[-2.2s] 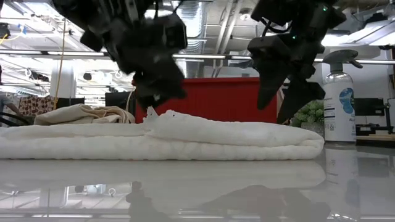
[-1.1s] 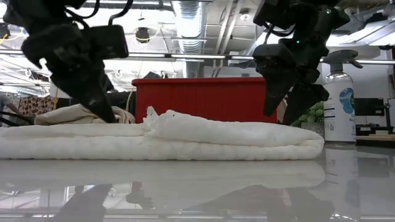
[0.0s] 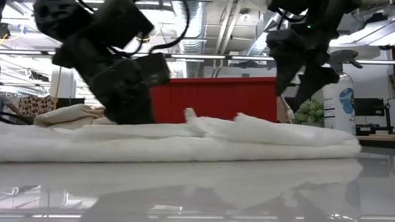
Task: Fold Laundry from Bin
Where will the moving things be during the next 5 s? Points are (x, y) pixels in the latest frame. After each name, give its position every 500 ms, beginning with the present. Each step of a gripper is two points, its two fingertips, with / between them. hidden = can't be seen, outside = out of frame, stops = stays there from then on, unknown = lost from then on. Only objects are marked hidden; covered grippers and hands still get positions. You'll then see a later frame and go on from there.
white towel: (173, 141) (174, 140) (175, 140) (175, 140) (176, 140) (176, 141) (177, 141) (183, 140) (188, 140) (215, 139) (241, 136)
robot's left gripper: (156, 164)/(156, 164) (177, 117)/(177, 117) (230, 76)/(230, 76) (250, 124)/(250, 124) (243, 151)/(243, 151) (241, 152)/(241, 152) (242, 148)/(242, 148) (193, 78)/(193, 78) (137, 129)/(137, 129) (165, 149)/(165, 149) (198, 107)/(198, 107)
robot's right gripper: (275, 96)/(293, 107) (285, 113)/(302, 122) (288, 119)/(304, 132) (283, 133)/(301, 147) (285, 140)/(302, 155) (277, 149)/(292, 165) (286, 162)/(288, 163) (288, 162)/(290, 164) (294, 158)/(295, 159) (315, 147)/(317, 148) (317, 129)/(319, 131)

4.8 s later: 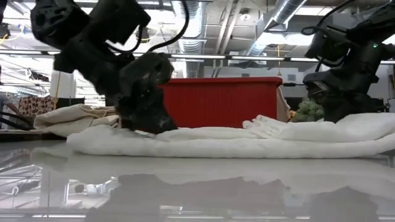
white towel: (241, 139) (241, 132) (237, 125) (217, 120) (200, 119) (182, 117) (173, 118) (168, 117) (164, 117) stops
robot's left gripper: (182, 137)/(182, 137) (162, 107)/(162, 107) (113, 145)/(113, 145) (133, 149)/(133, 149) (139, 145)/(139, 145) (136, 141)/(136, 141) (119, 140)/(119, 140) (108, 68)/(108, 68) (122, 45)/(122, 45) (159, 69)/(159, 69) (138, 97)/(138, 97)
robot's right gripper: (324, 139)/(326, 140) (298, 104)/(300, 105) (280, 99)/(281, 100) (240, 73)/(241, 75) (200, 70)/(202, 72) (170, 80)/(172, 82) (150, 76)/(162, 88) (129, 52)/(146, 75) (163, 59)/(177, 72) (185, 81)/(189, 83) (155, 80)/(159, 84)

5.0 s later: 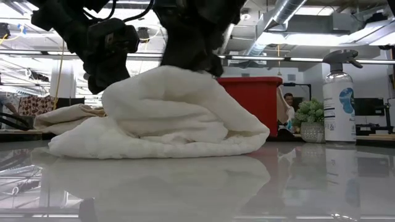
white towel: (163, 119) (162, 121) (160, 131) (160, 132) (160, 132) (160, 132) (162, 130) (160, 129) (123, 127) (157, 129) (174, 127)
robot's left gripper: (138, 97)/(138, 97) (138, 81)/(138, 81) (116, 105)/(116, 105) (107, 123)/(107, 123) (132, 69)/(132, 69) (131, 126)/(131, 126) (129, 142)/(129, 142) (128, 143)/(128, 143) (123, 148)/(123, 148) (147, 76)/(147, 76) (129, 33)/(129, 33)
robot's right gripper: (155, 80)/(159, 84) (127, 40)/(129, 44) (120, 133)/(122, 134) (117, 40)/(118, 43) (168, 121)/(169, 121) (165, 102)/(165, 102) (201, 93)/(212, 102) (191, 134)/(212, 147) (177, 166)/(190, 176) (185, 124)/(187, 127) (201, 112)/(203, 114)

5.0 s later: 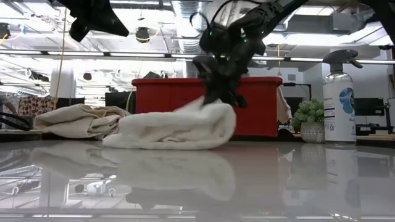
white towel: (174, 127) (131, 131) (84, 128) (48, 128) (52, 133) (52, 133) (15, 120) (6, 128) (1, 129) stops
robot's left gripper: (129, 33)/(129, 33) (127, 31)/(127, 31) (125, 27)/(125, 27) (123, 4)/(123, 4) (119, 23)/(119, 23) (64, 32)/(64, 32) outside outside outside outside outside
robot's right gripper: (201, 112)/(203, 114) (186, 133)/(189, 136) (152, 165)/(157, 170) (101, 129)/(123, 153) (193, 94)/(209, 116) (239, 25)/(248, 41) outside/(259, 15) outside/(250, 21) outside/(245, 19) (237, 3)/(243, 19) (235, 7)/(242, 17)

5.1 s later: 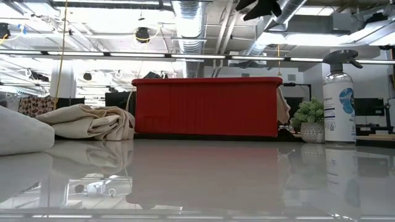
dark gray-green pants: (167, 93) (167, 93) (167, 93) (167, 93) (172, 85) (181, 73) (191, 52) (185, 49) (179, 46) (175, 44) (174, 43)
robot's left gripper: outside outside (154, 65)/(159, 65) (150, 74)/(159, 73) (160, 86)/(166, 85) (182, 22)/(182, 22) outside outside outside outside outside
robot's right gripper: (235, 9)/(243, 18) (241, 17)/(251, 25) (246, 23)/(255, 30) (249, 28)/(259, 33) (250, 28)/(259, 34) (246, 34)/(255, 40) (233, 19)/(239, 28) outside outside outside/(166, 5) outside

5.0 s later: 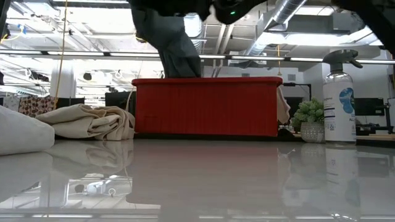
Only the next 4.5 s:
dark gray-green pants: (174, 43) (176, 42) (177, 35) (185, 29) (192, 26) (189, 27) (185, 27) (193, 23) (202, 24) (205, 23)

